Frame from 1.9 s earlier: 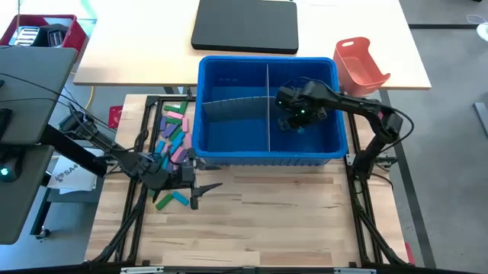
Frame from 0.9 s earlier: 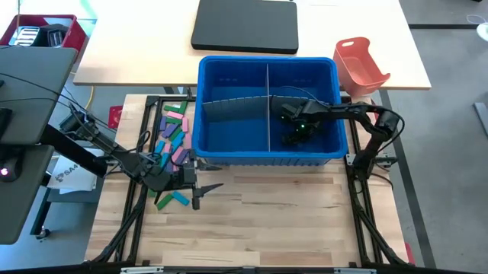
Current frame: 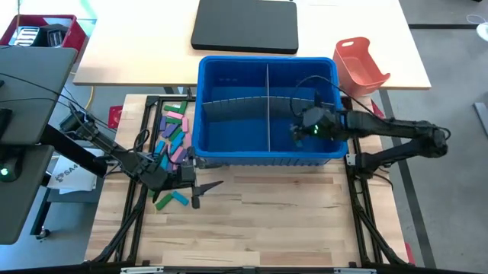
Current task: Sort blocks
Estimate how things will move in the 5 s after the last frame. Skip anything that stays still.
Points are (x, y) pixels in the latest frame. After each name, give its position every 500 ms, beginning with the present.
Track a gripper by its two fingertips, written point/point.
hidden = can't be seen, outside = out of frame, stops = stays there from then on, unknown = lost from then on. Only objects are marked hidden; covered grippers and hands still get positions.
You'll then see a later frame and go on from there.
teal block: (181, 198) (181, 198) (181, 198) hidden hidden (219, 191) (222, 188) (225, 186) (245, 164) (289, 115) (291, 114)
robot's left gripper: (221, 169)/(223, 183) (195, 207)/(189, 219) (185, 198)/(180, 208) (189, 196)/(185, 206) (196, 199)/(194, 204) (223, 188)/(221, 195) (222, 184)/(221, 191) (229, 182)/(228, 190) (232, 174)/(232, 188) (230, 171)/(230, 185) (230, 169)/(231, 183)
robot's right gripper: (289, 127)/(297, 122) (269, 172)/(274, 160) (262, 190)/(266, 178) (262, 190)/(266, 178) (264, 191)/(268, 179) (243, 206)/(245, 193) (228, 201)/(230, 186) (223, 197)/(225, 183) (233, 181)/(235, 175) (284, 121)/(287, 118) (288, 122)/(293, 122)

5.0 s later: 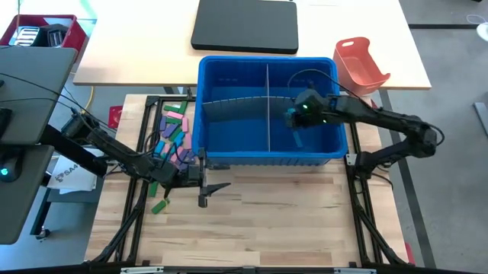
teal block: (291, 114) hidden hidden (303, 136) stops
robot's left gripper: (230, 169)/(231, 183) (230, 170)/(231, 184) (230, 171)/(231, 185) (230, 171)/(231, 185) (230, 171)/(231, 185) (230, 171)/(231, 185) (211, 177)/(212, 188) (172, 165)/(180, 169) (170, 156)/(174, 158) (165, 152)/(169, 155) (162, 154)/(171, 158)
robot's right gripper: (288, 122)/(293, 122) (291, 134)/(295, 133) (291, 141)/(295, 140) (290, 141)/(298, 137) (288, 132)/(299, 127) (292, 135)/(304, 126) (277, 183)/(283, 167) (269, 183)/(276, 167) stops

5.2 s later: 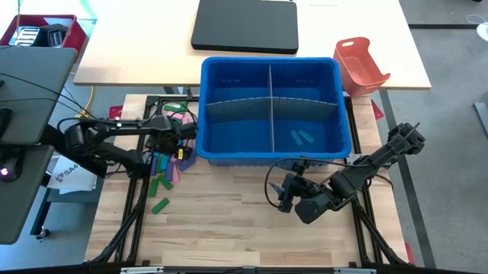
teal block: hidden (178, 142) (181, 139) hidden hidden (178, 116) (194, 122) (214, 131) (234, 139) (242, 145) (247, 141)
robot's left gripper: (165, 153)/(174, 156) (162, 152)/(171, 155) (169, 145)/(176, 149) (175, 145)/(178, 146) (174, 143)/(175, 144) (175, 125)/(177, 125) (186, 116)/(187, 117) (215, 139)/(215, 141) (235, 143)/(236, 145) (241, 145)/(242, 147) (239, 143)/(242, 150)
robot's right gripper: (269, 182)/(276, 166) (269, 182)/(275, 166) (268, 182)/(275, 166) (268, 182)/(275, 167) (268, 182)/(275, 167) (266, 183)/(273, 167) (254, 184)/(259, 166) (243, 166)/(250, 150) (233, 155)/(243, 141) (234, 153)/(243, 141) (243, 147)/(248, 141)

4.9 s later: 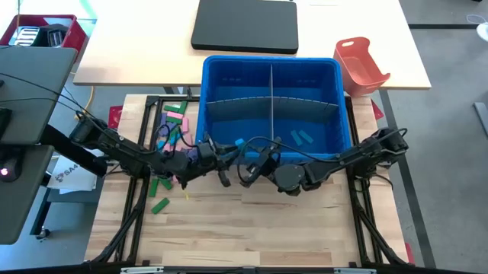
teal block: (240, 145) (272, 126) (294, 115) hidden hidden (288, 128) stops
robot's left gripper: (241, 145)/(243, 149) (227, 140)/(232, 151) (225, 144)/(231, 154) (224, 148)/(229, 159) (224, 148)/(229, 159) (224, 148)/(229, 159) (216, 166)/(217, 177) (174, 166)/(181, 172) (163, 154)/(172, 157) stops
robot's right gripper: (240, 148)/(244, 143) (276, 128)/(280, 124) (290, 126)/(295, 125) (292, 134)/(297, 132) (290, 136)/(297, 133) (290, 134)/(299, 130) (296, 137)/(304, 129) (285, 166)/(292, 156) stops

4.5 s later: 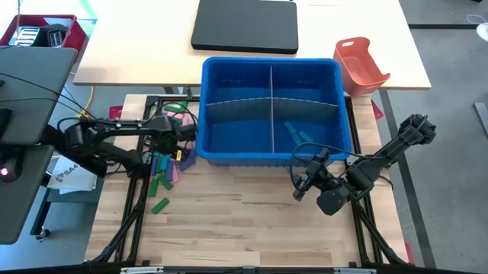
teal block: (165, 161) (164, 162) (164, 163) hidden hidden hidden (213, 156) (218, 158) (227, 162) (232, 164) (232, 163)
robot's left gripper: (163, 152)/(171, 156) (165, 152)/(173, 156) (161, 156)/(168, 159) (165, 155)/(170, 157) (163, 144)/(168, 146) (168, 112)/(173, 114) (211, 134)/(211, 140) (228, 167)/(226, 174) (236, 159)/(235, 166) stops
robot's right gripper: (285, 167)/(292, 156) (285, 167)/(292, 156) (285, 167)/(292, 156) (285, 167)/(292, 156) (285, 167)/(292, 156) (278, 170)/(284, 160) (250, 190)/(252, 177) (235, 179)/(237, 165) (233, 176)/(236, 163) (232, 173)/(235, 161) (231, 170)/(232, 163)

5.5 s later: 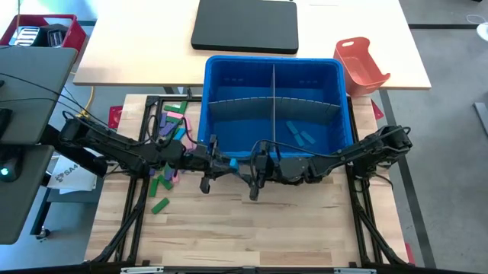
teal block: (233, 164) (240, 160) (269, 137) (291, 114) hidden hidden (293, 145) stops
robot's left gripper: (238, 163)/(237, 170) (239, 163)/(238, 171) (220, 145)/(219, 157) (216, 153)/(218, 164) (219, 159)/(222, 169) (221, 157)/(223, 168) (220, 157)/(223, 168) (216, 160)/(218, 169) (171, 135)/(179, 140) (172, 134)/(180, 138) (175, 134)/(182, 137)
robot's right gripper: (230, 171)/(232, 160) (231, 169)/(233, 163) (272, 129)/(276, 125) (298, 118)/(303, 117) (294, 136)/(298, 136) (295, 143)/(301, 142) (293, 136)/(300, 134) (292, 128)/(298, 123) (274, 151)/(279, 142) (272, 156)/(277, 147) (272, 155)/(277, 147)

